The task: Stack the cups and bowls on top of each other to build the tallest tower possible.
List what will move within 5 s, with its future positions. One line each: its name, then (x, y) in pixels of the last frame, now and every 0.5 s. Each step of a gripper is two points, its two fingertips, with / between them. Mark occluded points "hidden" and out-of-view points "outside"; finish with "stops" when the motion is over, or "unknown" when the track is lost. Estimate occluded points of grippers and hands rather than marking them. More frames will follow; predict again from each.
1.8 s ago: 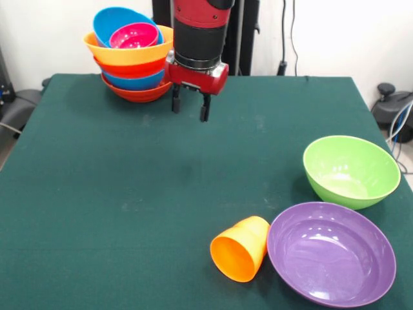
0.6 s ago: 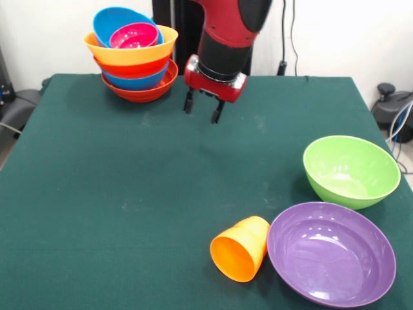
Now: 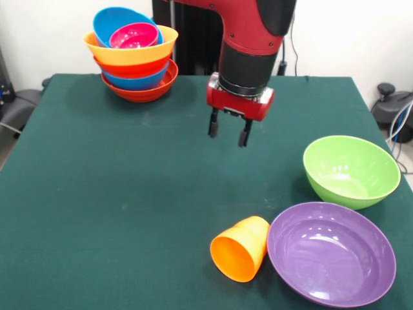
green bowl: (352, 172) (352, 172) (352, 172) (352, 172) (352, 172) (352, 172) (341, 170) (321, 161) (310, 158) (304, 158) (324, 165)
robot gripper: (212, 137)/(242, 147) (219, 145)/(252, 152) (234, 140)/(268, 145) (270, 143)/(306, 147) (324, 153)/(360, 155) (310, 158)/(344, 161) (272, 155)/(304, 159) (249, 161)/(280, 165) (242, 166)/(271, 170) (242, 169)/(257, 171) (239, 170)/(246, 172)

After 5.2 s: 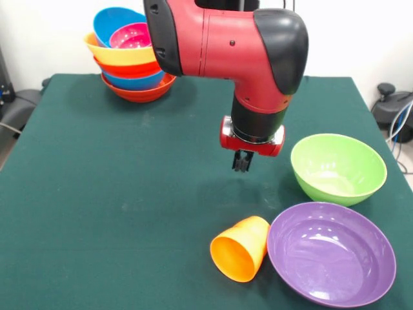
green bowl: (339, 170) (339, 170) (339, 170) (339, 170) (339, 170) (339, 170) (339, 170) (336, 169) (322, 166) stops
robot gripper: (237, 170)/(244, 172) (224, 174)/(254, 180) (226, 162)/(256, 168) (231, 130)/(264, 136) (244, 123)/(279, 129) (277, 140)/(313, 145) (300, 151)/(335, 155) (300, 156)/(332, 160) (286, 155)/(316, 160) (283, 142)/(314, 147) (279, 134)/(311, 140)

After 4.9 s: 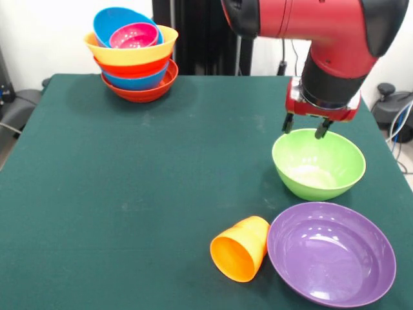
green bowl: (319, 165) (319, 165) (319, 165) (319, 165) (319, 165) (319, 165) (320, 165) (323, 165) (326, 165) (327, 165) (329, 166)
robot gripper: (286, 133)/(319, 138) (249, 140)/(281, 146) (225, 143)/(254, 150) (219, 145)/(248, 152) (222, 145)/(251, 152) (227, 143)/(257, 150) (238, 145)/(268, 152) (245, 145)/(275, 151) (248, 145)/(278, 151) (248, 145)/(279, 151) (251, 145)/(281, 151)

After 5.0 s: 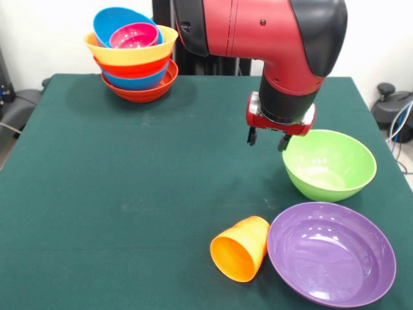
green bowl: (329, 166) (337, 166) (341, 167) stops
robot gripper: (251, 145)/(281, 151) (258, 144)/(289, 150) (263, 143)/(294, 149) (264, 142)/(294, 147) (266, 130)/(297, 136) (271, 129)/(302, 134) (269, 140)/(301, 146) (260, 146)/(291, 152) (256, 147)/(287, 153) (257, 147)/(287, 153) (259, 148)/(290, 155)

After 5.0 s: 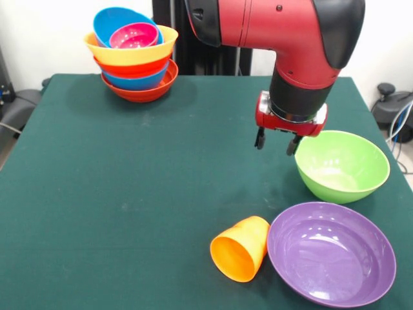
green bowl: (342, 167) (342, 167) (342, 167) (342, 167) (342, 167) (310, 150) (307, 149) (288, 151) (192, 149) (77, 129) (55, 123)
robot gripper: (259, 149)/(290, 155) (263, 152)/(295, 158) (273, 155)/(305, 161) (281, 160)/(312, 164) (277, 158)/(307, 163) (264, 163)/(284, 166) (261, 163)/(281, 166) (242, 157)/(260, 160) (149, 129)/(158, 132) (41, 113)/(49, 114) (17, 127)/(26, 126)

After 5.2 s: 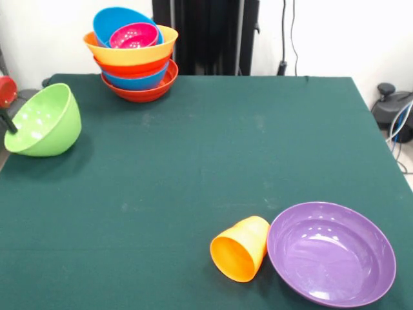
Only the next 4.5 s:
green bowl: (44, 120) (56, 140) (66, 149) (42, 132) (8, 104) (9, 107) (34, 94) (63, 71) (84, 54) (87, 41)
robot gripper: (6, 134)/(14, 132) (14, 164)/(26, 161) (22, 164)/(33, 162) (5, 124)/(15, 122) outside outside (1, 54)/(12, 53) (14, 44)/(25, 43) (34, 25)/(46, 24) (37, 15)/(50, 14)

